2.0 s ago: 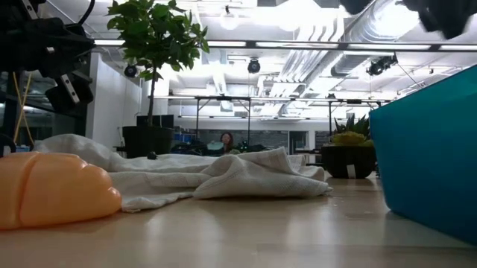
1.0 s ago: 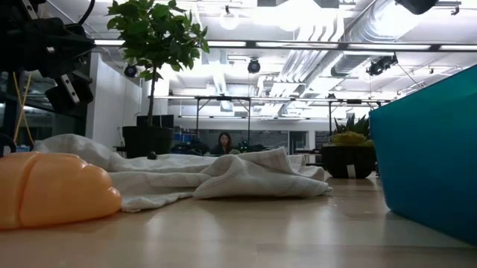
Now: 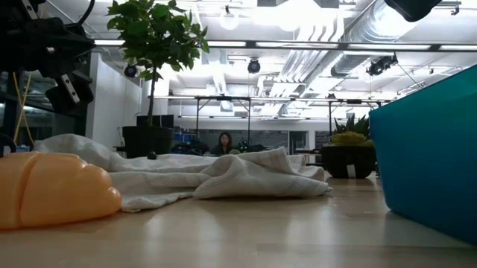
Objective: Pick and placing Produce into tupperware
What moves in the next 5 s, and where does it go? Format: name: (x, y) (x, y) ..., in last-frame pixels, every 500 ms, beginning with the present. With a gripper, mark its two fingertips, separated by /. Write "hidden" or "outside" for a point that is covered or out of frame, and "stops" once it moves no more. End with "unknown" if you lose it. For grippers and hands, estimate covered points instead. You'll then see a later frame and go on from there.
robot's left gripper: (93, 32)/(93, 32) (93, 32)/(93, 32) (93, 31)/(93, 31) (76, 16)/(76, 16) outside outside (130, 43)/(129, 40) (147, 94)/(141, 87) (150, 119)/(145, 117) (144, 135)/(141, 134) (154, 132)/(149, 131)
robot's right gripper: outside outside outside outside outside outside (246, 8)/(252, 15) (279, 10)/(284, 16) (283, 4)/(288, 10) stops

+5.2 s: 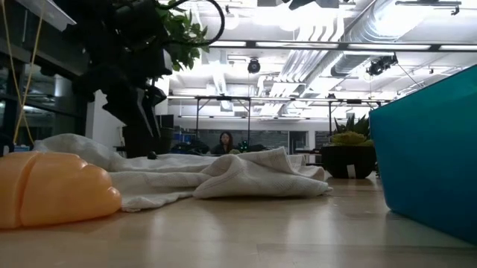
small dark berry: (152, 156) (152, 156) (152, 156) (151, 159) (147, 159) (152, 155) (174, 131) (208, 82) (231, 48) hidden hidden
robot's left gripper: (157, 130)/(151, 130) (160, 143)/(154, 143) (157, 147)/(150, 147) (154, 156)/(147, 157) (149, 158)/(142, 158) (151, 150)/(147, 150) (175, 126)/(172, 125) (212, 81)/(210, 79) (243, 20)/(242, 17) outside outside
robot's right gripper: (284, 3)/(289, 9) (285, 4)/(290, 10) (286, 5)/(291, 11) (286, 5)/(291, 11) (287, 7)/(293, 13) (288, 8)/(293, 13) (294, 1)/(300, 6) (338, 11)/(343, 19) outside/(319, 10) outside outside

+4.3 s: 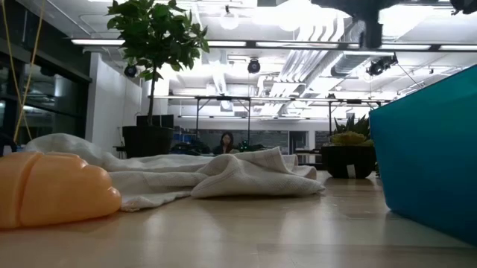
robot's right gripper: outside/(311, 2) outside outside outside outside outside outside outside outside stops

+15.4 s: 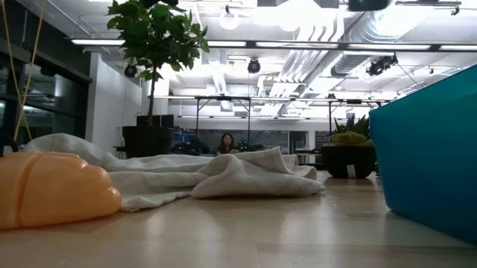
robot's right gripper: outside outside outside outside outside outside (374, 29)/(398, 49) (268, 10)/(282, 27) (278, 69)/(282, 81) (277, 102)/(270, 108) (269, 124)/(261, 128)

